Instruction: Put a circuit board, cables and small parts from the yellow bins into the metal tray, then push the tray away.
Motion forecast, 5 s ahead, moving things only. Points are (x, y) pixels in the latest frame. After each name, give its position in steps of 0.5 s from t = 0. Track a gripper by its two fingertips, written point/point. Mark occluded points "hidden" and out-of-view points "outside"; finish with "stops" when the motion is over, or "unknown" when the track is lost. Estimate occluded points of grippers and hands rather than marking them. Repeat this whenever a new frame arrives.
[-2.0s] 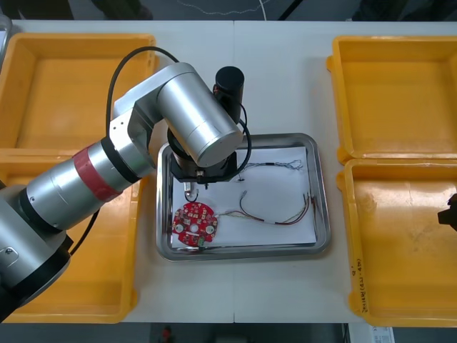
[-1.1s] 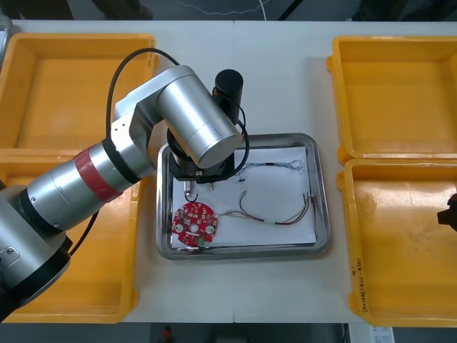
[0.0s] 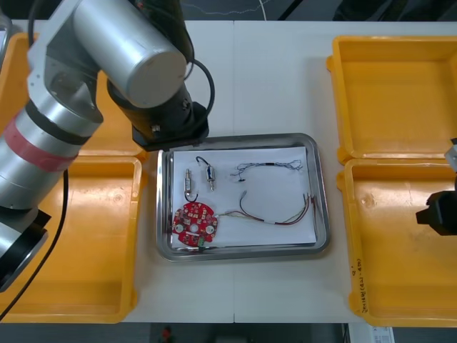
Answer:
metal tray: (243, 197) (243, 197) (243, 197) (243, 197) (243, 197) (243, 197) (243, 197) (240, 193) (237, 183) (237, 168) (242, 148)
small silver motor with black wire: (211, 174) (211, 174) (211, 174) (211, 174) (211, 174) (211, 174) (211, 174) (209, 170) (206, 162) (207, 148) (214, 127)
small silver motor with black wire: (189, 186) (189, 186) (189, 186) (189, 186) (189, 186) (189, 186) (189, 186) (187, 182) (185, 173) (186, 158) (193, 137)
round red circuit board: (194, 224) (194, 224) (194, 224) (194, 224) (194, 224) (194, 224) (194, 224) (193, 220) (191, 210) (192, 195) (196, 171)
thin grey cable bundle: (266, 167) (266, 167) (266, 167) (266, 167) (266, 167) (266, 167) (266, 167) (264, 164) (260, 154) (260, 141) (267, 123)
multicoloured cable bundle: (268, 215) (268, 215) (268, 215) (268, 215) (268, 215) (268, 215) (268, 215) (267, 211) (264, 200) (263, 185) (266, 167)
robot's left gripper: (196, 145)/(170, 149) (154, 114)/(128, 123) (94, 128)/(68, 135) (60, 149)/(33, 154) (40, 171)/(12, 175) (40, 180)/(11, 184) stops
robot's right gripper: (418, 219)/(444, 219) (363, 222)/(385, 213) (316, 243)/(332, 224) (280, 255)/(286, 228) (250, 255)/(249, 229) (251, 259)/(249, 234) (246, 262)/(244, 238) (244, 256)/(243, 244) (242, 249)/(241, 240) (242, 225)/(241, 218) (247, 204)/(247, 197)

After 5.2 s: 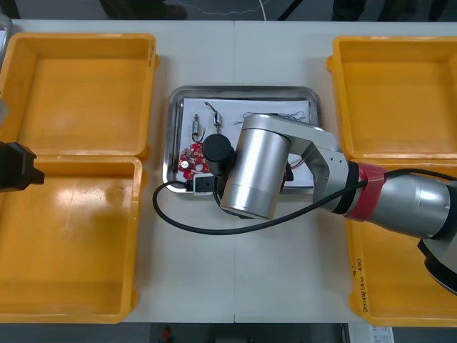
metal tray: (244, 140) (241, 122) (237, 103) (239, 87) (238, 76) (238, 71) stops
small silver motor with black wire: (216, 119) (213, 102) (211, 85) (214, 70) (214, 60) (213, 55) stops
small silver motor with black wire: (196, 128) (193, 111) (191, 94) (194, 77) (195, 66) (194, 63) stops
round red circuit board: (198, 161) (195, 143) (193, 125) (195, 107) (196, 96) (196, 92) stops
thin grey cable bundle: (269, 116) (266, 100) (262, 84) (264, 69) (263, 60) (262, 54) stops
multicoloured cable bundle: (267, 159) (263, 141) (259, 123) (261, 107) (261, 96) (261, 91) stops
robot's right gripper: (246, 195)/(246, 188) (240, 173)/(240, 166) (236, 152)/(236, 147) (237, 134)/(238, 129) (234, 123)/(235, 118) (236, 117)/(237, 111) (237, 129)/(239, 108) (227, 135)/(231, 112) (267, 150)/(275, 127) (312, 138)/(327, 118) (363, 143)/(386, 132)

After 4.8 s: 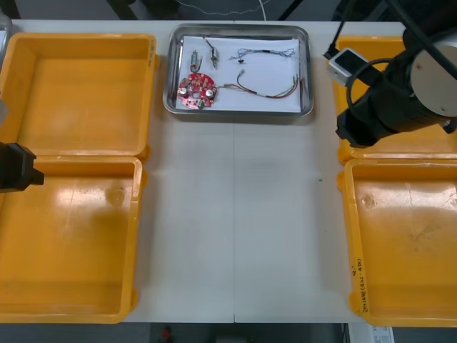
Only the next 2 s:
robot's right gripper: (340, 135)/(360, 118) (398, 156)/(424, 150) (445, 186)/outside (450, 195)/outside (451, 196)/outside

